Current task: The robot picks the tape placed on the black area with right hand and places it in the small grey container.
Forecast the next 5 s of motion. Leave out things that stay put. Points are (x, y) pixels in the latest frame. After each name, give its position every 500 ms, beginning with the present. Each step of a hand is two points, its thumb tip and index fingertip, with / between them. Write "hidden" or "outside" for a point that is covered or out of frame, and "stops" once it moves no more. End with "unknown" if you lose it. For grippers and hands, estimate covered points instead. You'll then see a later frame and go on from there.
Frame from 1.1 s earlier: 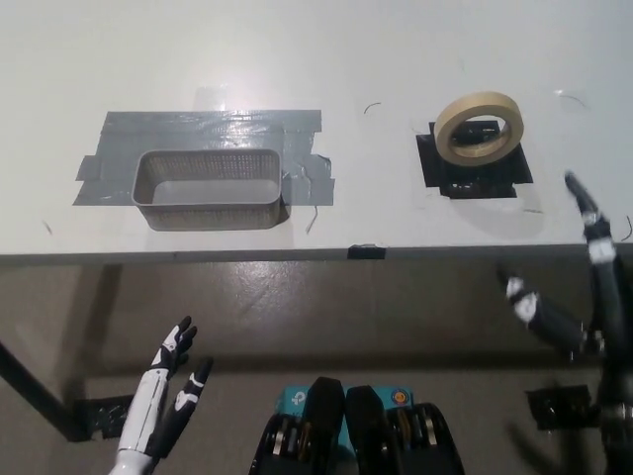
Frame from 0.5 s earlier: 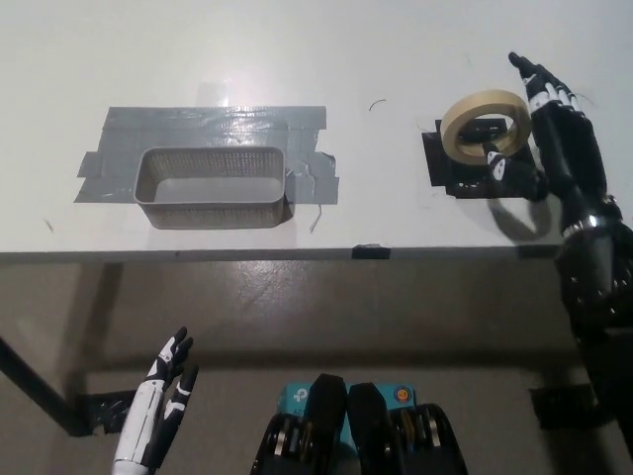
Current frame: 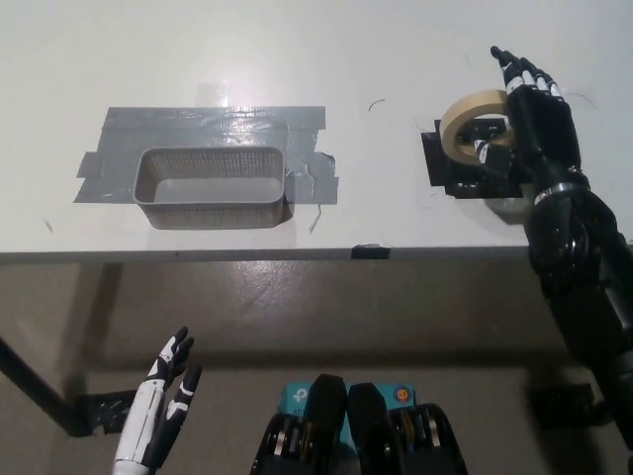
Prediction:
beige masking tape roll: (485, 128) (485, 128) (485, 126) (494, 126) (443, 84) (350, 17) (255, 73) (236, 137) (234, 162) (234, 171) (237, 173)
left robot hand: (198, 366)/(185, 329) (199, 367)/(185, 328) (196, 365)/(186, 325) (194, 364)/(187, 323) (194, 361)/(188, 320) (194, 356)/(190, 316) (206, 349)/(203, 307) (225, 346)/(219, 300) (233, 346)/(226, 299) (233, 342)/(229, 296) (234, 339)/(230, 293)
right robot hand: (467, 146)/(494, 49) (462, 143)/(478, 51) (473, 119)/(479, 46) (499, 113)/(501, 71) (456, 74)/(456, 58) (360, 12)/(356, 10) (251, 45)/(240, 30) (226, 112)/(210, 87) (231, 144)/(211, 92) (239, 162)/(219, 86) (256, 175)/(246, 112)

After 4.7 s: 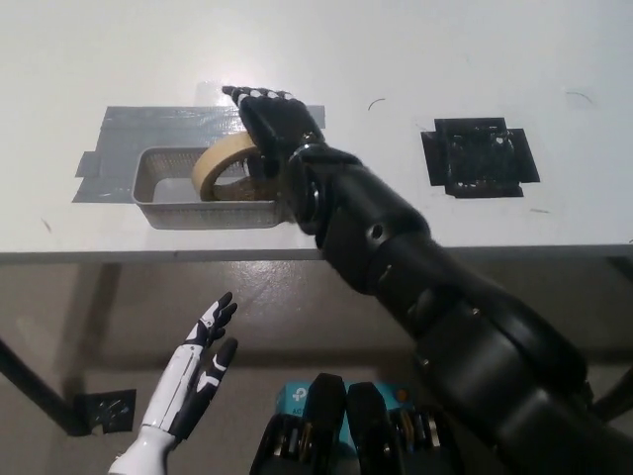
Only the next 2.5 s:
left robot hand: (232, 339)/(229, 294) (234, 339)/(230, 293) (239, 334)/(232, 289) (234, 334)/(230, 290) (228, 339)/(224, 300) (214, 370)/(211, 332)
right robot hand: (242, 164)/(226, 89) (265, 182)/(260, 127) (286, 170)/(271, 123) (366, 242)/(350, 163) (430, 365)/(424, 264) (462, 432)/(486, 334)

